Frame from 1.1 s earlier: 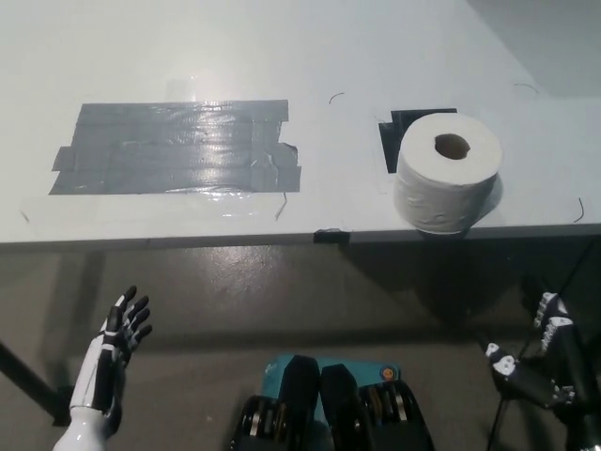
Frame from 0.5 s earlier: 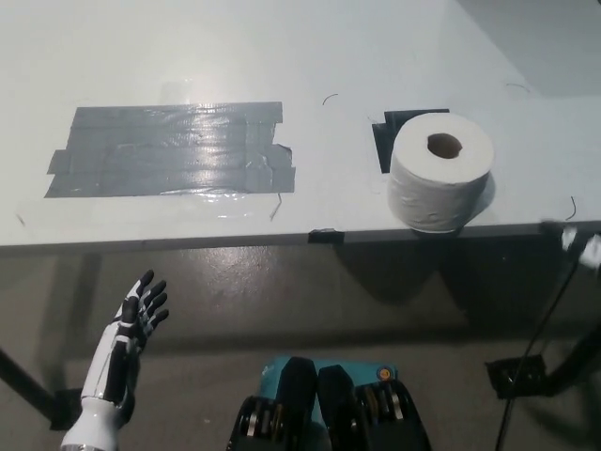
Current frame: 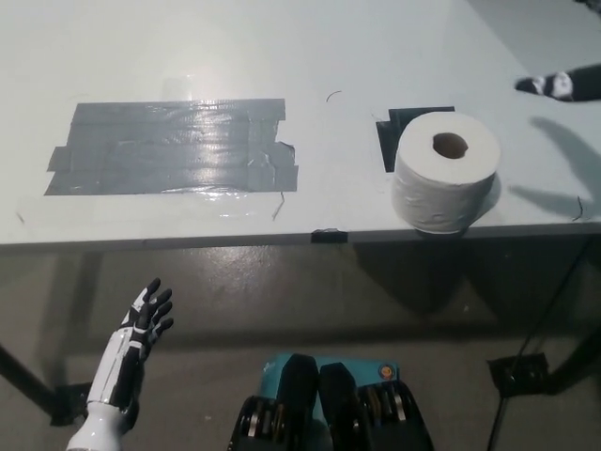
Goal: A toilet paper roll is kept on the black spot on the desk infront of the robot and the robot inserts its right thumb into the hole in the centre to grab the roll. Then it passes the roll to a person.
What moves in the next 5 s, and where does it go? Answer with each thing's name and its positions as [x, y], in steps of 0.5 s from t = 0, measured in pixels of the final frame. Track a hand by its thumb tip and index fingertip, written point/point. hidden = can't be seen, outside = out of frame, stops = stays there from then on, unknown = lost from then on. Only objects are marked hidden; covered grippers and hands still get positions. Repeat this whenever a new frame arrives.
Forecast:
white toilet paper roll: [446, 173] [446, 173] [446, 173] [446, 173] [446, 173] [446, 173] [446, 173] [446, 173] [439, 159] [449, 145] [476, 139]
left robot hand: [147, 304]/[157, 280] [159, 312]/[166, 289] [170, 320]/[167, 297] [170, 320]/[167, 297] [171, 320]/[168, 296] [171, 319]/[168, 295] [171, 315]/[168, 292] [172, 312]/[168, 289] [172, 309]/[168, 286] [174, 301]/[170, 277] [178, 291]/[174, 268]
right robot hand: [517, 86]/[576, 1] [475, 109]/[469, 22] [455, 140]/[438, 72] [459, 139]/[440, 71] [465, 145]/[447, 79] [455, 151]/[433, 88] [453, 155]/[431, 98] [449, 157]/[432, 106] [440, 145]/[435, 105] [464, 133]/[465, 94] [500, 143]/[500, 112]

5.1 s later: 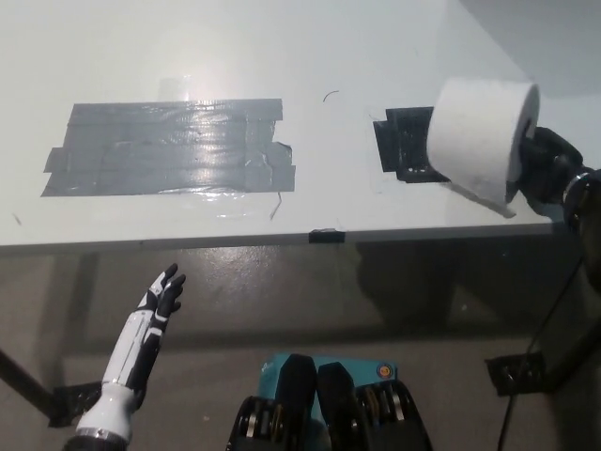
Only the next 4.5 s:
white toilet paper roll: [482, 138] [496, 89] [480, 39] [449, 9] [412, 16] [387, 47] [377, 52] hidden hidden hidden
left robot hand: [178, 288]/[175, 266] [188, 243]/[184, 219] [195, 220]/[191, 196] [201, 214]/[198, 190] [207, 223]/[204, 199] [210, 235]/[207, 211] [214, 240]/[211, 216] [218, 227]/[216, 203] [223, 210]/[220, 186] [224, 197]/[221, 172]
right robot hand: [507, 147]/[507, 117] [506, 116]/[514, 96] [490, 64]/[503, 52] [462, 23]/[477, 15] [434, 13]/[450, 3] [413, 36]/[436, 12] [400, 44]/[429, 5] outside outside [490, 2]/[531, 0]
human hand: outside outside outside [312, 49]/[330, 123] [294, 63]/[323, 146] [308, 21]/[327, 105] [320, 28]/[329, 88] outside outside outside

